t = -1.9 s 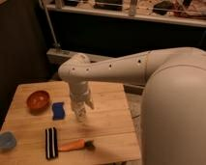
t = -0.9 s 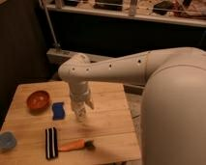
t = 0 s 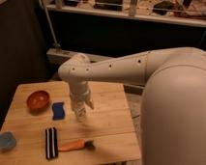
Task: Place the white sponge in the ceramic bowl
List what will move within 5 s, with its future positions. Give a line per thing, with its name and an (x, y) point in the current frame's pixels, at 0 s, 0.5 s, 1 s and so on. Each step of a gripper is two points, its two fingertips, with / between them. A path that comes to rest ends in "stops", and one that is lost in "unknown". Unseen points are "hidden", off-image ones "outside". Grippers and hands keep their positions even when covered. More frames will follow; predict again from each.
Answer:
robot's right gripper: (73, 109)/(93, 107) (73, 109)/(93, 107) (73, 108)/(93, 106) (62, 89)/(85, 85) (41, 78)/(66, 72) (36, 79)/(59, 73) (37, 89)/(59, 83) (41, 101)/(59, 93) (42, 108)/(59, 98) (44, 109)/(61, 100) (47, 111)/(63, 103)

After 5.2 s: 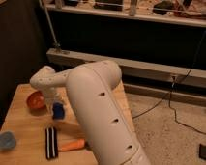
blue and white sponge: (59, 111) (59, 111) (59, 111) (58, 112) (58, 107) (54, 95) (43, 89) (36, 88) (35, 91) hidden hidden
robot's right gripper: (48, 112)/(64, 104) (50, 115)/(65, 106) (50, 116)/(65, 107) (52, 115)/(59, 110) (58, 108)/(59, 107) (58, 92)/(59, 91) (44, 85)/(45, 85) (37, 86)/(38, 85) (37, 88)/(38, 88) (38, 95)/(41, 93) (31, 102)/(46, 93)

